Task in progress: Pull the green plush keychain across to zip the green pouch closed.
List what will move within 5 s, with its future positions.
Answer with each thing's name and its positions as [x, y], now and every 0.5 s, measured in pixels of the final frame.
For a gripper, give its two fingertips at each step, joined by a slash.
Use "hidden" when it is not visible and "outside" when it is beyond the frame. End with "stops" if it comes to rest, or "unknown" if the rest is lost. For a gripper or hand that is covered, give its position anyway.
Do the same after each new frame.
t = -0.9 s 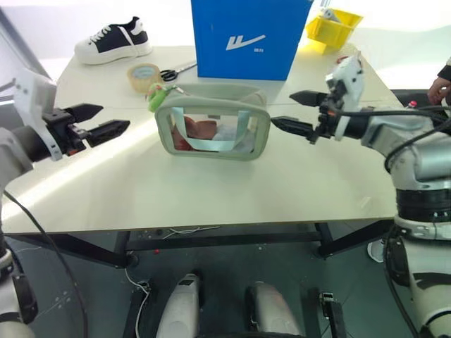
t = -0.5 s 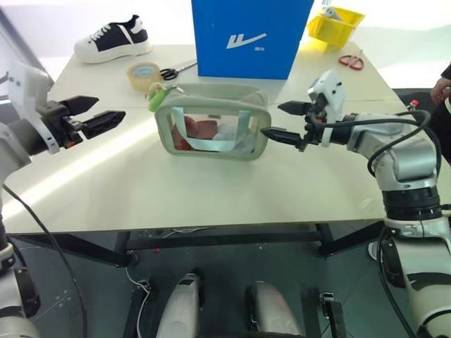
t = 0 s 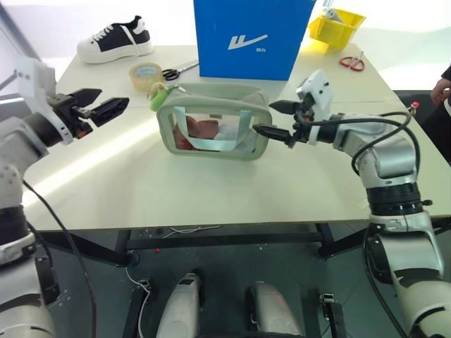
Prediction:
green zippered pouch with clear window: [214, 123] [219, 123] [223, 123] [223, 123] [223, 123] [223, 123] [223, 123] [223, 123] [222, 124] [219, 126] [214, 132]
green plush keychain: [160, 96] [163, 99] [167, 101] [166, 100] [168, 101] [169, 101] [181, 74] [196, 83] [197, 87] [194, 91] [188, 97]
left gripper: [101, 91]/[129, 99] [143, 98]/[160, 95] [161, 88]/[169, 89] [153, 97]/[160, 99] [159, 100]/[166, 102] [165, 104]/[169, 106] [163, 64]/[168, 66] [179, 82]/[191, 84] [178, 105]/[186, 108] [175, 121]/[179, 124] [169, 127]/[173, 130]
right gripper: [269, 105]/[252, 127] [270, 108]/[266, 113] [272, 108]/[269, 112] [271, 107]/[269, 111] [271, 107]/[268, 111] [271, 107]/[268, 111] [271, 107]/[268, 111] [271, 108]/[268, 112] [271, 108]/[268, 112] [271, 108]/[267, 116] [258, 96]/[250, 118]

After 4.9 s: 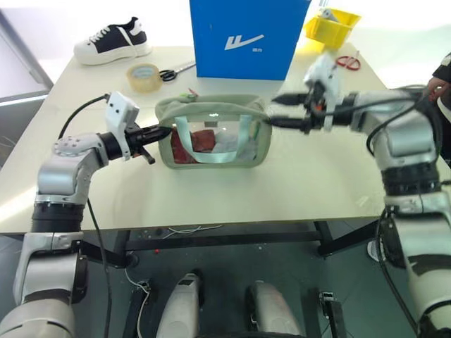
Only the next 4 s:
green zippered pouch with clear window: [214, 132] [215, 132] [215, 133] [215, 133] [216, 133] [217, 131] [221, 130] stops
green plush keychain: [187, 97] [188, 97] [187, 99] [188, 99] [188, 99] [191, 89] [235, 86] [281, 109] [285, 141]
left gripper: [169, 127]/[173, 130] [170, 127]/[173, 130] [171, 129]/[174, 132] [171, 129]/[175, 132] [172, 129]/[175, 131] [173, 127]/[176, 130] [176, 127]/[179, 130] stops
right gripper: [271, 100]/[264, 121] [204, 80]/[197, 106] [191, 78]/[188, 106] [194, 76]/[192, 105] [194, 86]/[193, 102] [198, 85]/[199, 91] [249, 83]/[249, 88] [291, 114]/[289, 118] [278, 155]/[275, 159]

